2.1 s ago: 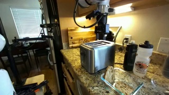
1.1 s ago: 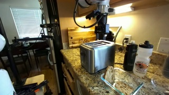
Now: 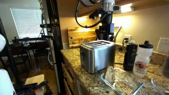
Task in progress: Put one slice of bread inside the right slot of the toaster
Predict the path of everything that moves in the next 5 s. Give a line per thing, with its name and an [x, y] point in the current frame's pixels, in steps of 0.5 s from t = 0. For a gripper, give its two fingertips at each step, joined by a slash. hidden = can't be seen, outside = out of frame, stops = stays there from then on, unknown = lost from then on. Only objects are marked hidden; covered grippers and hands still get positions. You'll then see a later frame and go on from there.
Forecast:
gripper: [108, 41]/[102, 40] [110, 40]/[104, 39] [108, 39]/[102, 38] [111, 43]/[106, 41] [115, 51]/[109, 48] [115, 54]/[109, 50] [114, 55]/[107, 50] [112, 59]/[105, 53] [110, 62]/[103, 56] [109, 65]/[102, 58] [109, 68]/[101, 61]

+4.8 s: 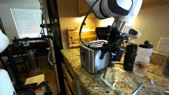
gripper: [109, 67]/[101, 60] [112, 69]/[103, 62] [116, 71]/[107, 64] [118, 74]/[108, 66] [118, 74]/[109, 67] [117, 75]/[107, 67] [116, 75]/[106, 67] [114, 75]/[106, 68] [116, 74]/[106, 66] [116, 74]/[107, 66] [116, 77]/[106, 68]

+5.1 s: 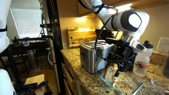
slice of bread: [110, 75] [110, 75] [111, 75] [113, 65] [114, 56] [114, 49] [111, 43] [109, 41] [101, 38] [92, 35] [86, 33]
gripper: [115, 77]/[107, 69] [112, 76]/[108, 72] [112, 74]/[110, 73] [114, 64]/[112, 63] [114, 54]/[113, 53] [114, 47]/[112, 46] [111, 40]/[109, 40] [110, 40]/[109, 39] [109, 39]/[107, 38] [95, 34]/[94, 33] [84, 31]/[83, 31]

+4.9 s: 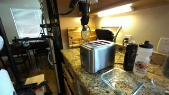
slice of bread: [86, 33] [86, 34] [86, 34] [89, 34] [91, 35] [93, 35] [96, 37] [100, 39] [102, 38] [101, 38] [100, 40]
gripper: [85, 31]/[85, 31] [83, 31]/[82, 31] [85, 31]/[85, 31] [88, 32]/[87, 32] [90, 32]/[89, 32] [91, 33]/[90, 33] [94, 35]/[94, 35] [99, 37]/[98, 37] [101, 36]/[100, 36] [100, 37]/[99, 37] [99, 38]/[99, 38]

